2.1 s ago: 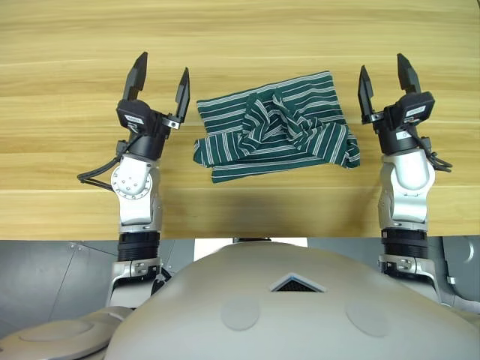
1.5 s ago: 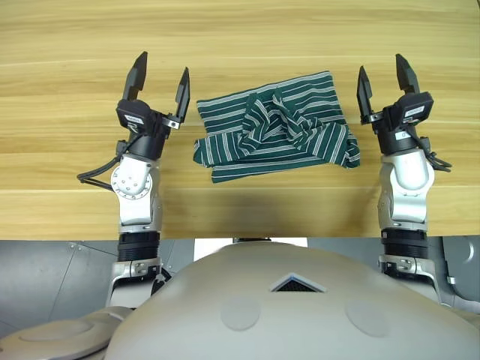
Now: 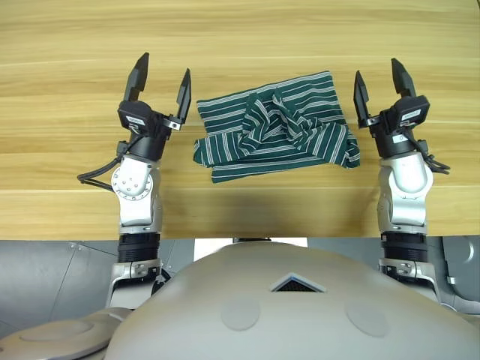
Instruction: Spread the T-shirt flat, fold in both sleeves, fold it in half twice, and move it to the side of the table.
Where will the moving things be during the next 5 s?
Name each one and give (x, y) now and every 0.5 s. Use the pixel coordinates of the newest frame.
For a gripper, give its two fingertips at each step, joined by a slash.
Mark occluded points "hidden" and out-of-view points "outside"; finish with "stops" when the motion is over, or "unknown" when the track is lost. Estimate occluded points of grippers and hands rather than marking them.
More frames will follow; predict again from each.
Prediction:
left gripper: (148, 52)/(188, 68) (148, 52)/(189, 68) (149, 52)/(189, 68) (149, 52)/(189, 68) (148, 50)/(189, 67) (148, 50)/(189, 67) (149, 51)/(190, 67) (150, 51)/(191, 68) (151, 52)/(192, 68) (228, 100)/(261, 120) (250, 107)/(281, 129)
right gripper: (358, 70)/(393, 58) (358, 70)/(394, 57) (358, 70)/(394, 57) (358, 70)/(393, 57) (355, 71)/(390, 58) (352, 73)/(386, 59) (351, 74)/(385, 60) (350, 74)/(384, 60) (348, 75)/(382, 61) (316, 131)/(330, 98) (299, 139)/(305, 111)

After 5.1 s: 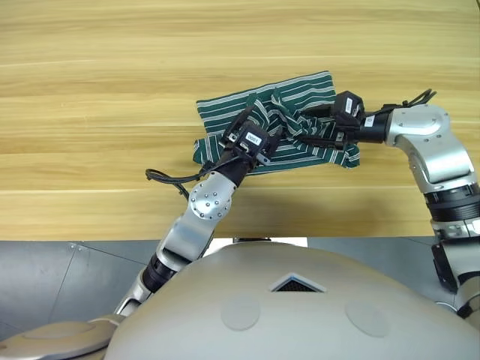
green striped T-shirt: (275, 128) (275, 128) (275, 128) (275, 128) (274, 127) (267, 102) (251, 40) (233, 7) (235, 47) (252, 103) (267, 140)
left gripper: (252, 106)/(282, 128) (241, 101)/(274, 119) (243, 112)/(272, 130) (251, 118)/(270, 131) (250, 124)/(256, 128) (241, 129)/(247, 132) outside outside (164, 124)/(167, 130) (172, 157)/(176, 167) (184, 195)/(189, 215)
right gripper: (296, 138)/(301, 112) (295, 142)/(301, 133) (295, 125)/(301, 118) (292, 120)/(299, 113) (290, 119)/(297, 112) (289, 119)/(296, 112) outside outside (349, 101)/(350, 93) (356, 136)/(355, 126) (360, 195)/(359, 182)

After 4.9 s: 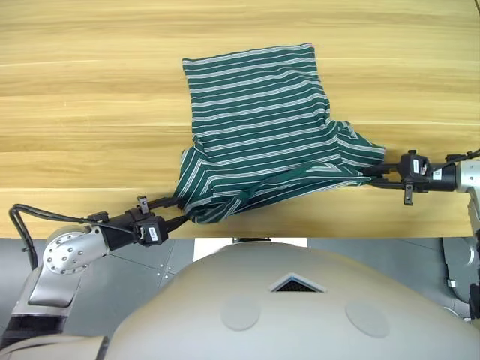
green striped T-shirt: (266, 139) (268, 142) (267, 142) (267, 143) (269, 144) (273, 146) (275, 147) (271, 140) (265, 131) stops
left gripper: (182, 200)/(188, 218) (180, 149)/(189, 172) (188, 102)/(203, 124) (214, 102)/(227, 121) (210, 81)/(225, 96) (207, 69)/(221, 81) (162, 59)/(181, 68) (143, 87)/(165, 93) (151, 131)/(171, 135) (134, 149)/(151, 150) (158, 158)/(172, 162)
right gripper: (367, 182)/(362, 171) (348, 212)/(348, 195) (328, 192)/(322, 177) (308, 201)/(304, 188) (327, 221)/(322, 208) (339, 216)/(334, 202) (280, 176)/(278, 161) (228, 135)/(229, 120) (217, 108)/(218, 93) (219, 72)/(219, 54) (218, 24)/(224, 3)

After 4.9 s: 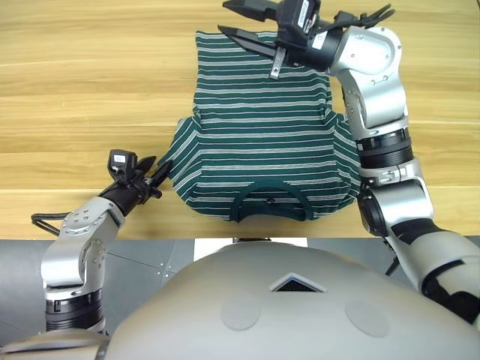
left gripper: (155, 157)/(172, 160) (169, 164)/(173, 166) (155, 160)/(158, 163) (197, 160)/(202, 164) (209, 177)/(213, 181) (214, 166)/(234, 179) (200, 142)/(227, 151) (198, 149)/(224, 156) (195, 156)/(222, 161) (193, 161)/(221, 165) (193, 162)/(221, 165)
right gripper: (218, 26)/(223, 4) (217, 16)/(228, 0) (223, 13)/(237, 0) (247, 77)/(251, 57) (253, 111)/(256, 92) (329, 143)/(339, 136) (372, 151)/(395, 145) (368, 155)/(389, 147) (363, 158)/(383, 150) (359, 161)/(377, 152) (354, 161)/(370, 154)

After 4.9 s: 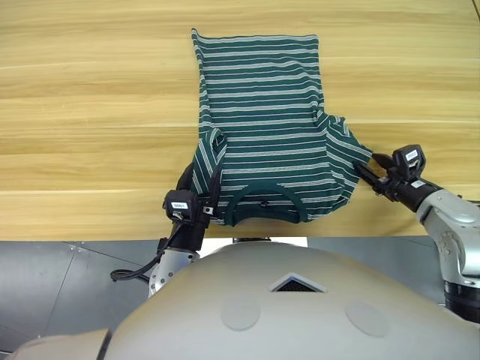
green striped T-shirt: (270, 132) (269, 131) (263, 131) (259, 132) (259, 132) (259, 132) (258, 131) (257, 130) (258, 127) (259, 114) (261, 101)
left gripper: (193, 162)/(221, 165) (193, 164)/(221, 166) (193, 165)/(221, 167) (195, 173)/(220, 180) (190, 195)/(208, 220) (181, 189)/(193, 220) (184, 184)/(189, 215) (196, 185)/(198, 212) (192, 184)/(193, 192) (185, 135)/(187, 142) (179, 86)/(180, 92)
right gripper: (353, 162)/(371, 155) (358, 155)/(363, 152) (323, 166)/(328, 160) (314, 192)/(320, 173) (340, 212)/(331, 176) (331, 206)/(321, 169) (324, 192)/(320, 174) (321, 182)/(321, 176) (321, 171)/(321, 166) (330, 120)/(329, 114) (339, 69)/(338, 61)

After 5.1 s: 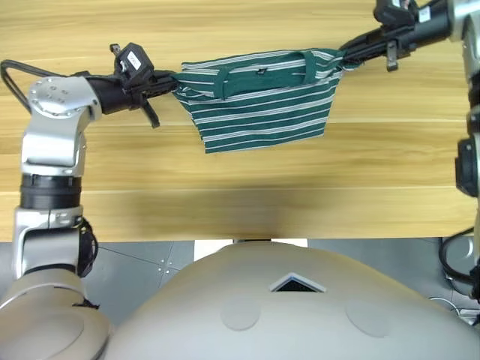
green striped T-shirt: (261, 98) (254, 88) (254, 88) (253, 89) (257, 97) (264, 112) (256, 126) (260, 140) (272, 129) (244, 120) (239, 118)
left gripper: (178, 76)/(179, 83) (177, 52)/(185, 61) (149, 25)/(179, 38) (211, 99)/(233, 119) (228, 116)/(251, 135) (201, 118)/(231, 131) (64, 53)/(112, 46) (54, 53)/(100, 44) (75, 54)/(121, 48) (109, 60)/(154, 59) (146, 121)/(171, 153)
right gripper: (341, 58)/(340, 51) (315, 50)/(321, 35) (286, 35)/(302, 5) (277, 84)/(281, 53) (276, 61)/(283, 32) (283, 62)/(293, 41) (238, 137)/(254, 114) (251, 171)/(258, 142) (276, 146)/(283, 116) (239, 116)/(246, 90) (294, 153)/(293, 117)

